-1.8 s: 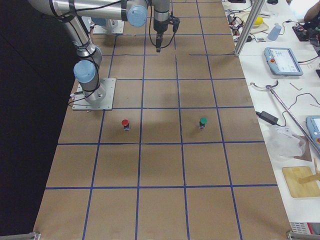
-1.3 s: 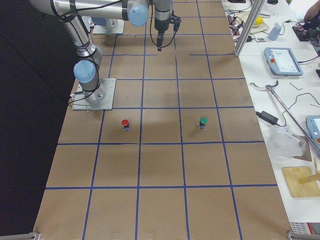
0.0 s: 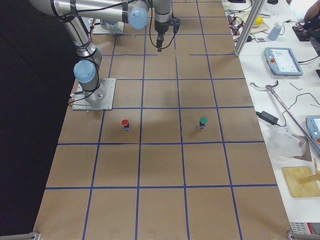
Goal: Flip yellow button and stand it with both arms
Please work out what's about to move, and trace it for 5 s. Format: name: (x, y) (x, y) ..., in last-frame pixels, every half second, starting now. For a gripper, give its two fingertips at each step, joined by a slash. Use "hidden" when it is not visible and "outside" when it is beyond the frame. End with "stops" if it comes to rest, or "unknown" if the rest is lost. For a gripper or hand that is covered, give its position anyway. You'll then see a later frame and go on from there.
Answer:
robot's left gripper: outside outside outside/(164, 2) (164, 2)/(164, 6) (163, 4)/(163, 6) (163, 4)/(163, 5) (163, 5)/(163, 6) (167, 12)/(167, 12) (172, 20)/(173, 18) (175, 22)/(175, 18) (175, 23)/(175, 19)
robot's right gripper: (162, 41)/(159, 51) (164, 41)/(162, 51) (168, 37)/(167, 48) (177, 43)/(176, 54) (186, 39)/(186, 50) (188, 35)/(188, 45) (180, 37)/(179, 47) (174, 38)/(173, 48) (175, 38)/(173, 49) (179, 34)/(175, 45) (187, 21)/(179, 33)

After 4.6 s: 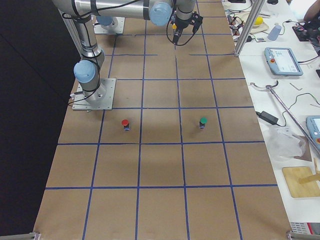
yellow push button: (174, 27) (174, 24) (173, 20) (172, 19) (171, 19) (170, 20) (170, 20) (170, 20) (172, 20) (173, 26) (176, 50)
robot's left gripper: (175, 22)/(176, 18) (175, 23)/(175, 18) (175, 20)/(176, 15) (176, 18)/(177, 13) (178, 16)/(178, 10) (177, 15)/(178, 10) (177, 15)/(177, 10) (176, 15)/(177, 10) (176, 17)/(177, 8) (176, 17)/(177, 2) (175, 18)/(177, 5)
robot's right gripper: (181, 30)/(175, 42) (188, 19)/(179, 31) (186, 19)/(176, 30) (182, 17)/(171, 27) (180, 16)/(169, 26) (182, 11)/(171, 22) (181, 14)/(171, 22) (178, 16)/(173, 21) (179, 16)/(174, 20) (185, 22)/(180, 27) (182, 49)/(179, 55)

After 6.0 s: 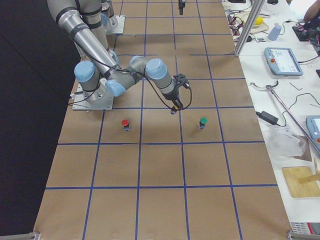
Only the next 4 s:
yellow push button: (174, 110) (171, 114) (169, 119) (166, 122) (165, 122) stops
robot's left gripper: (181, 15)/(183, 8) (176, 10)/(178, 8) (173, 1)/(174, 3) outside/(171, 1) outside/(171, 1) outside outside stops
robot's right gripper: (178, 104)/(181, 109) (175, 110)/(179, 114) (172, 114)/(175, 118) (168, 118)/(172, 122) (166, 117)/(170, 122) (165, 114)/(170, 125) (170, 101)/(174, 113) (173, 63)/(173, 76) (166, 39)/(164, 49)

